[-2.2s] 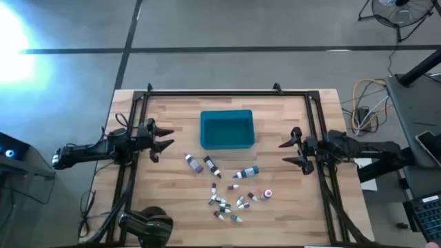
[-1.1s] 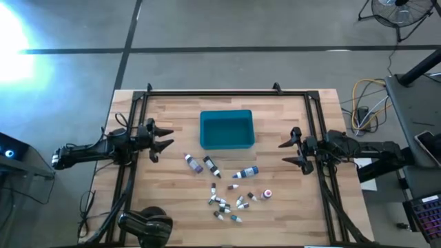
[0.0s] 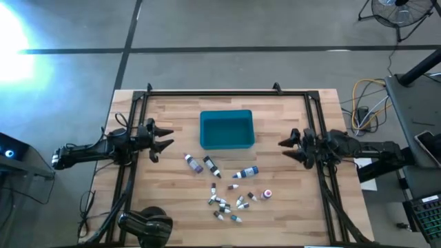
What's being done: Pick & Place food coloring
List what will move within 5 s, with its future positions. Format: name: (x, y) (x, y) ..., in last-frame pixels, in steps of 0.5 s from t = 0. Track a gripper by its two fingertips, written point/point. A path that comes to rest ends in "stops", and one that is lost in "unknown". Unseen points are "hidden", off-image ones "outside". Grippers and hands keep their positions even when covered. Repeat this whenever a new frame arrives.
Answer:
pink food coloring bottle: (266, 195) (266, 195) (266, 195) (266, 195) (266, 195) (266, 195) (266, 195) (266, 195) (263, 186) (254, 159) (246, 135)
robot's right gripper: (282, 151)/(278, 144) (283, 140)/(279, 138) (274, 151)/(276, 150) (282, 175)/(285, 166) (281, 193)/(281, 181) (272, 203)/(271, 188) (269, 200)/(269, 187) (267, 199)/(268, 188) (269, 195)/(269, 189) (252, 151)/(254, 146) (247, 135)/(249, 130)

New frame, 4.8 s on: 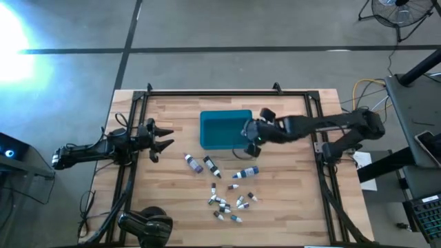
pink food coloring bottle: (245, 132) (247, 140) stops
large blue food coloring bottle: (247, 172) (247, 172) (247, 172) (247, 172) hidden hidden hidden hidden hidden (256, 127) (271, 120)
robot's right gripper: (247, 134)/(249, 129) (248, 141)/(250, 136) (248, 144)/(251, 137) (258, 161)/(257, 149) (245, 182)/(241, 171) (240, 182)/(237, 172) (242, 180)/(239, 172) (244, 180)/(242, 174) (235, 168)/(236, 164) (254, 117)/(258, 115) (270, 118)/(274, 117)

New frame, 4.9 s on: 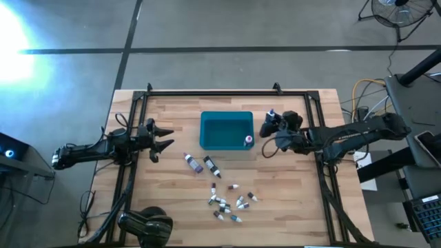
large blue food coloring bottle: (270, 118) (276, 128) (275, 132) (274, 135) (271, 138) (268, 141) (267, 143) (267, 143) (271, 134) (283, 126) (288, 121)
robot's right gripper: (268, 115)/(272, 114) (273, 126)/(278, 125) (272, 130)/(277, 129) (271, 133)/(275, 132) (269, 135)/(276, 133) (269, 140)/(275, 139) (264, 136)/(271, 135) (261, 137)/(268, 135) (265, 132)/(268, 130) (279, 114)/(284, 113) (284, 118)/(289, 118)

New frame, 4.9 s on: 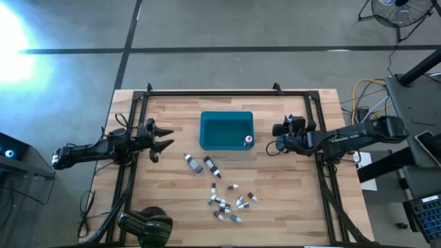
large blue food coloring bottle: (289, 121) (287, 121) (285, 121) (283, 124) (281, 127) stops
robot's right gripper: (285, 117)/(290, 117) (279, 116)/(284, 116) (281, 114)/(286, 114) (279, 116)/(285, 116) (273, 118)/(281, 117) (278, 120)/(289, 118) (276, 133)/(290, 132) (285, 122)/(299, 121) (279, 123)/(292, 122) stops

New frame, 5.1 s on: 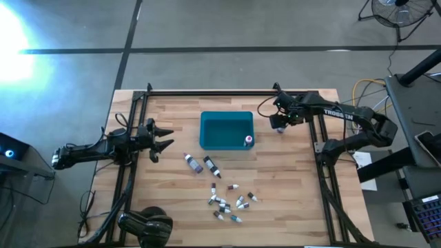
large blue food coloring bottle: (281, 127) (281, 127) (281, 127) (281, 127) (281, 127) (281, 127) (281, 127) hidden (247, 118) stops
robot's right gripper: (281, 124)/(289, 123) (280, 122)/(289, 120) (281, 123)/(290, 121) (281, 123)/(290, 121) (281, 124)/(289, 122) (282, 124)/(287, 123) (280, 121)/(284, 119) (259, 109)/(262, 106) (245, 115)/(249, 112) (245, 120)/(248, 117) (245, 119)/(251, 113)

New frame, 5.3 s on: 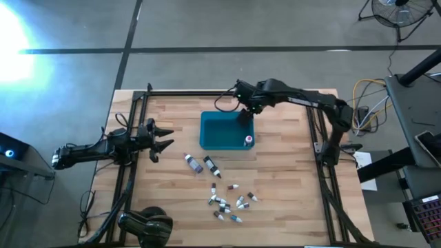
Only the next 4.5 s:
robot's right gripper: (247, 115)/(253, 108) (265, 146)/(268, 136) (277, 179)/(280, 170) (270, 192)/(275, 185) (269, 190)/(274, 183) (268, 187)/(273, 180) (267, 185)/(272, 177) (266, 184)/(272, 177) (265, 181)/(270, 174) (266, 194)/(271, 187)

